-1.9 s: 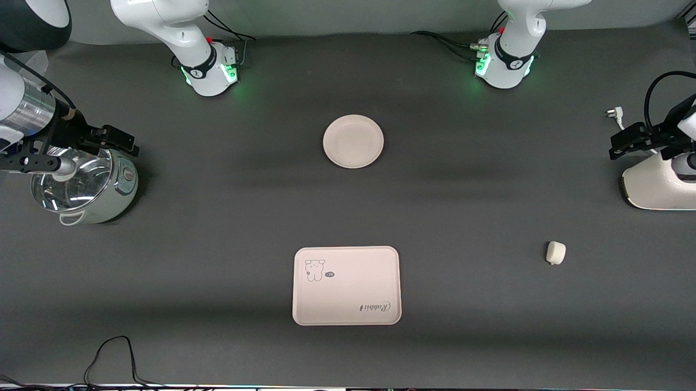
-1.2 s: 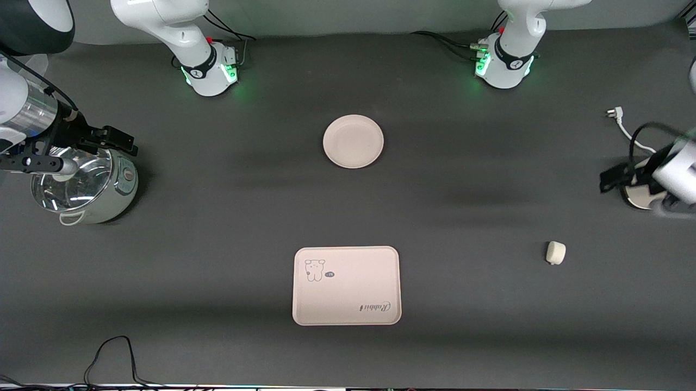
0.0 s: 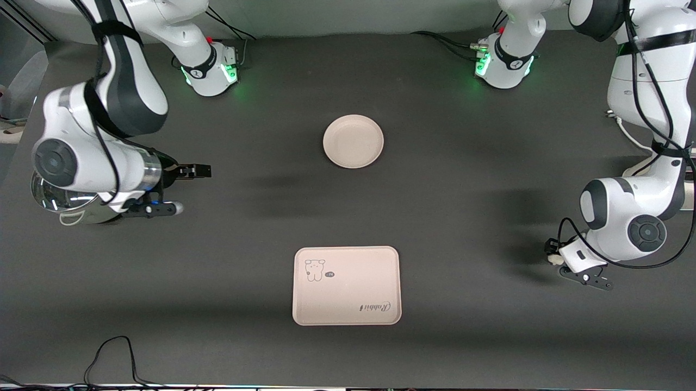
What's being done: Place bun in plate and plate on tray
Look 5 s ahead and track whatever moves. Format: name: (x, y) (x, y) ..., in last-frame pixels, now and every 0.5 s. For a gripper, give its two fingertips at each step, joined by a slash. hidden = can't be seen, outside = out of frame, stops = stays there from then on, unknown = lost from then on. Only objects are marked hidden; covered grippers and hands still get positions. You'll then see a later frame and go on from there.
small white bun: (556, 253) (558, 256) (561, 212) (450, 164) (396, 154) (360, 148) (360, 150) (360, 150) hidden (360, 150) (360, 150)
robot's left gripper: (550, 253)/(570, 259) (559, 256)/(563, 257) (560, 215)/(564, 215) (453, 164)/(458, 164) (357, 149)/(362, 148) (351, 153)/(357, 151) (343, 155)/(366, 147) (345, 150)/(372, 140) (426, 210)/(459, 197) (547, 231)/(586, 222) (604, 193)/(650, 188)
robot's right gripper: (176, 175)/(208, 173) (189, 163)/(206, 162) (192, 161)/(192, 161) (182, 161)/(200, 158) (185, 161)/(214, 156) (223, 160)/(249, 156) (244, 154)/(269, 151) (267, 148)/(293, 145) (291, 139)/(317, 138) (314, 133)/(338, 133) (317, 137)/(335, 137)

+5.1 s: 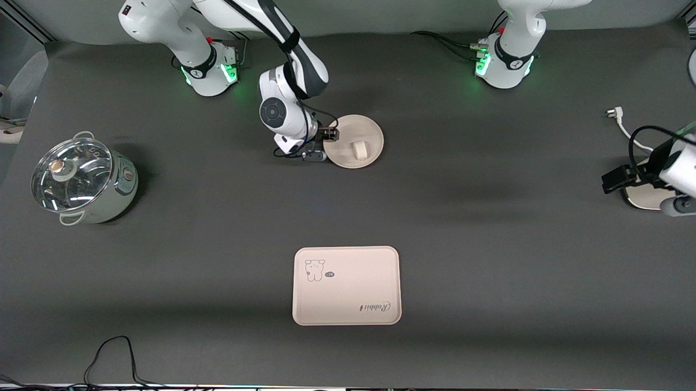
small white bun: (360, 150) (360, 152) (356, 168) (343, 187) (339, 233) (339, 277) (345, 288) (347, 295) stops
round pale pink plate: (353, 141) (353, 143) (351, 156) (337, 173) (334, 217) (336, 260) (342, 272) (343, 280) stops
robot's left gripper: (607, 190)/(652, 185) (617, 182)/(664, 181) (620, 180)/(666, 180) (627, 176)/(674, 175) (620, 176)/(667, 176) stops
robot's right gripper: (318, 138)/(334, 138) (327, 140)/(330, 140) (323, 148)/(325, 148) (302, 156)/(304, 156) (298, 200)/(300, 200) (307, 248)/(308, 248) (316, 256)/(317, 257) (316, 264)/(318, 264) (306, 261)/(323, 269) (253, 237)/(283, 244) (165, 201)/(201, 203)

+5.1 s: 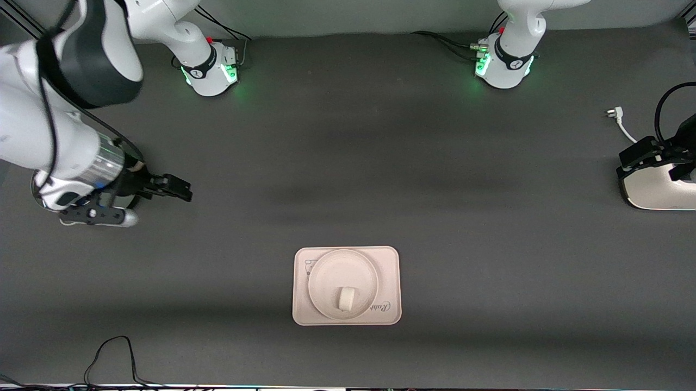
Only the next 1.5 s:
robot's right gripper: (159, 198)/(195, 200) (113, 190)/(150, 190) (87, 175)/(124, 172) (95, 166)/(131, 163)

